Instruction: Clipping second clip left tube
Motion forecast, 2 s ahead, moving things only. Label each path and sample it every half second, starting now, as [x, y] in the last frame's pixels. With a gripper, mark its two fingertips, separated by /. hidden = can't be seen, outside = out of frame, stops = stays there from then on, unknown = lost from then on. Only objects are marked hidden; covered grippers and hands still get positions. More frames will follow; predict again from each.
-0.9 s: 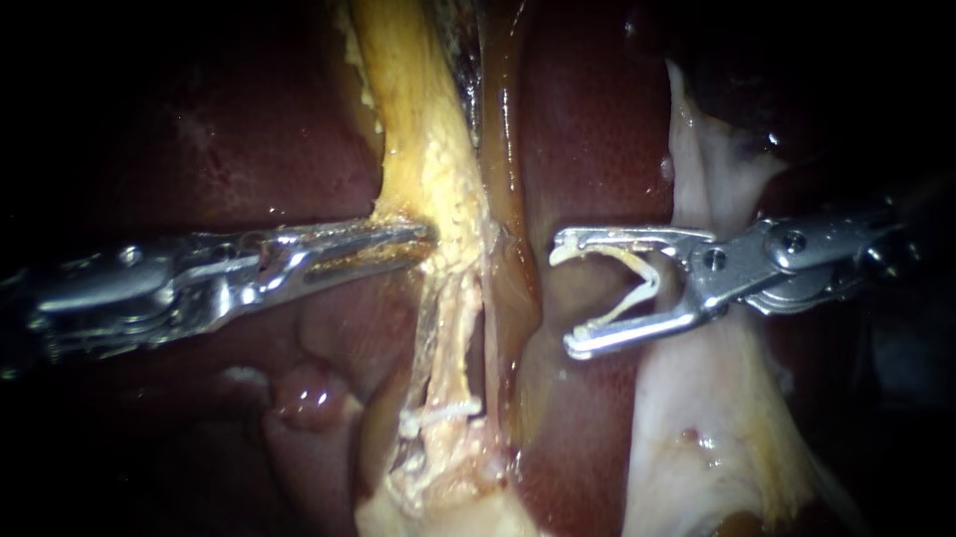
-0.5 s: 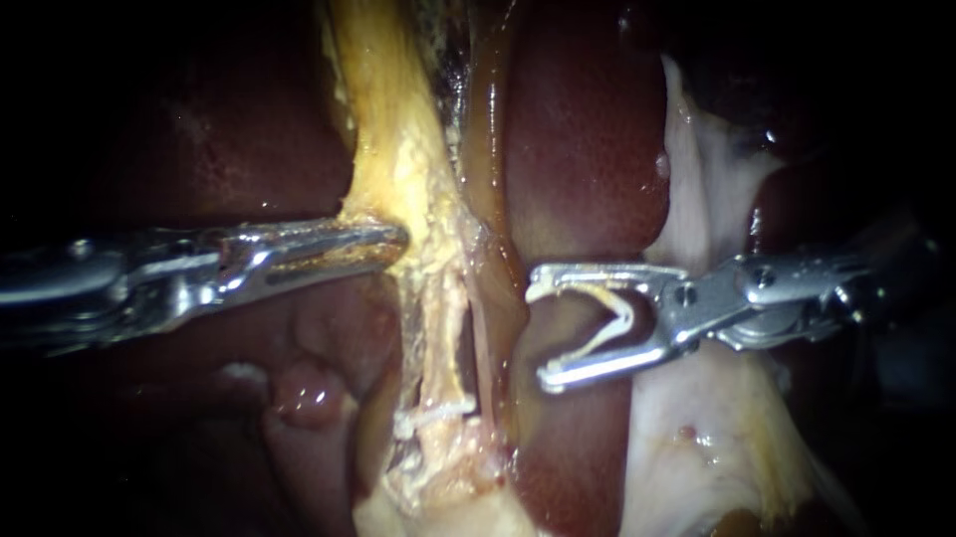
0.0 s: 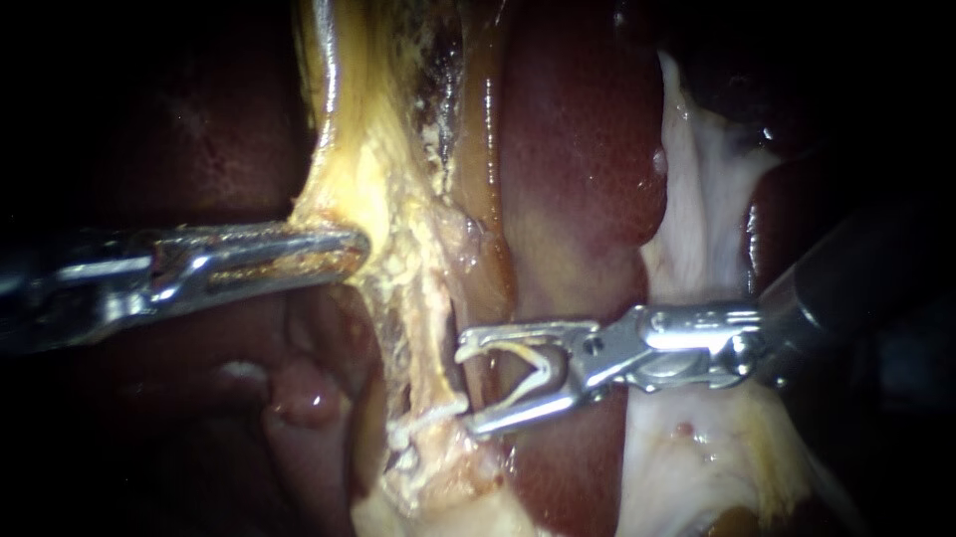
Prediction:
white surgical clip: [506, 379] [445, 412] [431, 413] [417, 415] [406, 416]
right gripper: [460, 339]/[471, 428] [405, 382]/[402, 467] [389, 393]/[387, 457] [374, 404]/[373, 447] [361, 413]/[361, 439]

